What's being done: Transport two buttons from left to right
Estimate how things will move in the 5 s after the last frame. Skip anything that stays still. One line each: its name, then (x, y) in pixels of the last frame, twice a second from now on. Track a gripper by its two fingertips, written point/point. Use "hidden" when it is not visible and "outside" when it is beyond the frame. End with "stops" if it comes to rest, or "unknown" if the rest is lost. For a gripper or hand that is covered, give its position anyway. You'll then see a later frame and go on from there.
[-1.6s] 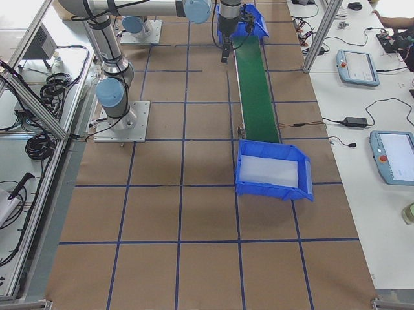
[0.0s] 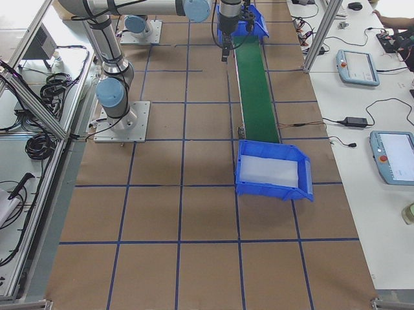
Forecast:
red-capped push button: hidden hidden hidden hidden hidden hidden hidden hidden hidden (248, 17) (246, 9)
robot's left gripper: (244, 3)/(245, 12) (246, 7)/(247, 16) (245, 11)/(246, 19) (244, 13)/(245, 21) (244, 13)/(244, 22) (244, 16)/(244, 24) (244, 17)/(244, 25) (244, 19)/(245, 27) (244, 21)/(244, 28) (245, 19)/(245, 22) (244, 10)/(244, 14)
robot's right gripper: (224, 48)/(224, 61) (221, 47)/(222, 59) (220, 46)/(221, 59) (217, 45)/(217, 58) (213, 46)/(213, 59) stops

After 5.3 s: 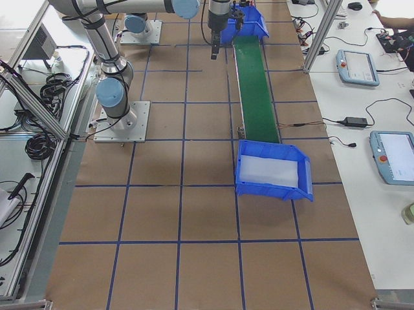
red-capped push button: (245, 3) (249, 13) (250, 24) (250, 37) (251, 44) (251, 45) (252, 47) (252, 48) (252, 49) stops
robot's left gripper: (241, 5)/(242, 8) (244, 11)/(245, 15) (248, 26)/(248, 30) (247, 28)/(247, 34) (248, 16)/(248, 26) (242, 4)/(244, 13) (241, 5)/(244, 14) (245, 11)/(247, 19) (248, 11)/(250, 20) (250, 15)/(252, 23) (249, 18)/(251, 25)

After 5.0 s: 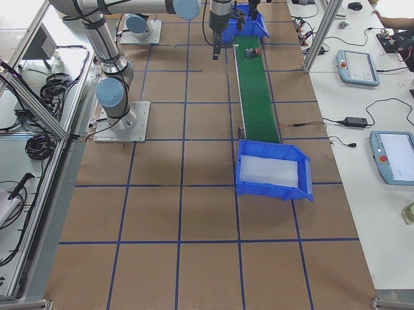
red-capped push button: (252, 52) (253, 54) (253, 56) (253, 57) (253, 59) (254, 60) (254, 62) (255, 63) (255, 65) stops
robot's left gripper: (249, 18)/(251, 25) (248, 22)/(250, 29) (247, 23)/(249, 30) (247, 24)/(248, 31) (248, 22)/(249, 26) (246, 9)/(247, 13) (243, 6)/(244, 10) (243, 14)/(244, 18) (246, 23)/(247, 27) (247, 27)/(248, 31) (247, 24)/(249, 31)
robot's right gripper: (215, 47)/(215, 59) (217, 47)/(217, 59) (217, 46)/(217, 58) (217, 45)/(217, 58) (217, 45)/(217, 58) (217, 45)/(217, 58) (228, 47)/(228, 59) (237, 48)/(240, 59) (244, 49)/(248, 60) (248, 52)/(253, 63) (249, 58)/(253, 69)

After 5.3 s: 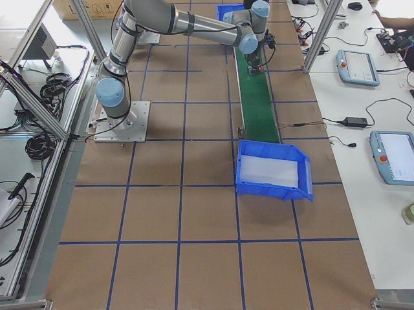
red-capped push button: (256, 69) (256, 71) (261, 73) (266, 76) (269, 91) (268, 114) (263, 137) (262, 154) (265, 162) (263, 166) (261, 168)
robot's left gripper: (246, 21)/(249, 30) (242, 7)/(245, 17) outside/(236, 2) outside outside outside stops
robot's right gripper: (248, 61)/(253, 72) (248, 66)/(252, 76) (250, 70)/(251, 75) (258, 73)/(260, 77) (264, 89)/(266, 94) (261, 116)/(264, 122) (254, 140)/(256, 147) (256, 155)/(258, 161) (259, 161)/(260, 168) (257, 164)/(259, 170) (256, 166)/(257, 172)

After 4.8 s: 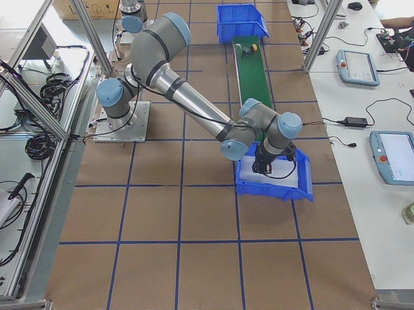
yellow-capped push button: (250, 49) (250, 50) hidden hidden hidden hidden (252, 60) (252, 61) (252, 63) stops
robot's right gripper: (256, 165)/(258, 172) (255, 166)/(257, 173) (255, 164)/(258, 175) (261, 159)/(265, 171) (271, 125)/(278, 140) (273, 88)/(281, 103) (264, 69)/(270, 83) (256, 59)/(260, 72) (251, 54)/(255, 66) (248, 53)/(253, 64) (249, 58)/(254, 69)

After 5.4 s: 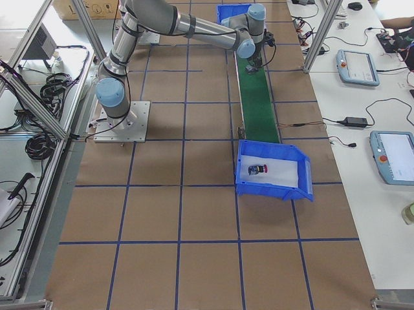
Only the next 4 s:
yellow-capped push button: (254, 68) (254, 69) (254, 71) (256, 74) (266, 84) (266, 108) (266, 132) (268, 154) (278, 165)
robot's right gripper: (250, 61)/(256, 71) (251, 64)/(257, 73) (253, 68)/(256, 72) (256, 70)/(259, 74) (267, 81)/(269, 86) (268, 111)/(270, 116) (264, 136)/(266, 142) (273, 152)/(276, 158) (281, 161)/(284, 167)

